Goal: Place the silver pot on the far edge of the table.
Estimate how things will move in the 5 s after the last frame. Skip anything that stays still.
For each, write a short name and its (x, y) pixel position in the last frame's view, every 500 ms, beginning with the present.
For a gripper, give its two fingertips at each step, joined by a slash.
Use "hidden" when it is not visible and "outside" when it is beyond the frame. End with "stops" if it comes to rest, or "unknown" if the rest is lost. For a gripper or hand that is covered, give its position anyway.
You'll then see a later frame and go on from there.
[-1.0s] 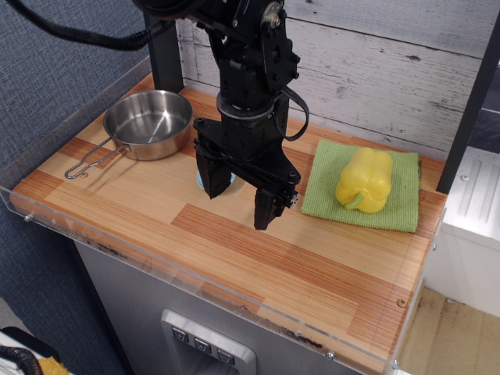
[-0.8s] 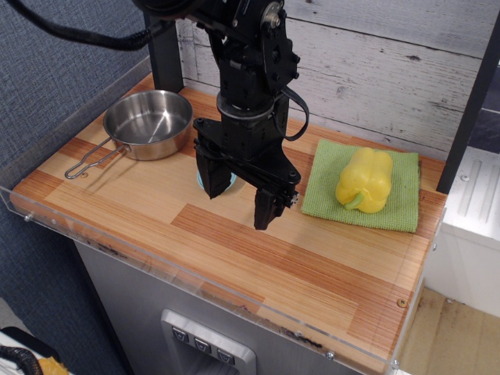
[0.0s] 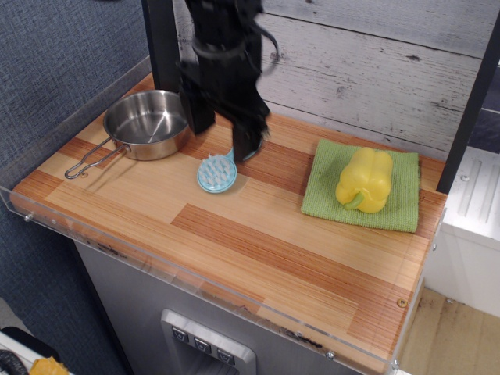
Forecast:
silver pot: (145, 127) (145, 127) (145, 127) (144, 128) (142, 131) (140, 134) (156, 126) (192, 127) (287, 172) (248, 174) (270, 192)
light blue brush: (227, 163) (227, 163) (227, 163) (227, 163) (227, 163) (227, 163) (227, 163) (235, 170) (274, 201) stops
black robot gripper: (200, 132)/(242, 159) (172, 115)/(210, 140) (154, 125)/(192, 145) (156, 133)/(190, 150) (163, 140)/(181, 151) (166, 144)/(177, 151) (182, 132)/(192, 140) (218, 133)/(227, 141) (315, 194)/(324, 202) (278, 199)/(290, 211) (295, 215)/(306, 227)

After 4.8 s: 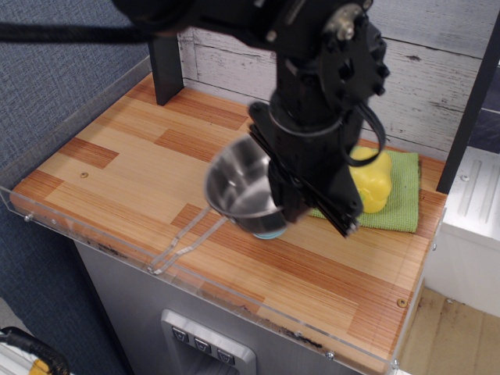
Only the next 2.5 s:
silver pot: (254, 187) (293, 200) (345, 213) (350, 216) (351, 234) (357, 252)
yellow bell pepper: (364, 180) hidden (370, 177) (365, 172) (365, 168) (366, 166)
black robot gripper: (280, 209)/(293, 222) (317, 223)/(327, 235) (366, 240)/(375, 254) (368, 240)/(377, 255) (367, 254)/(375, 270) (373, 270)/(380, 287)

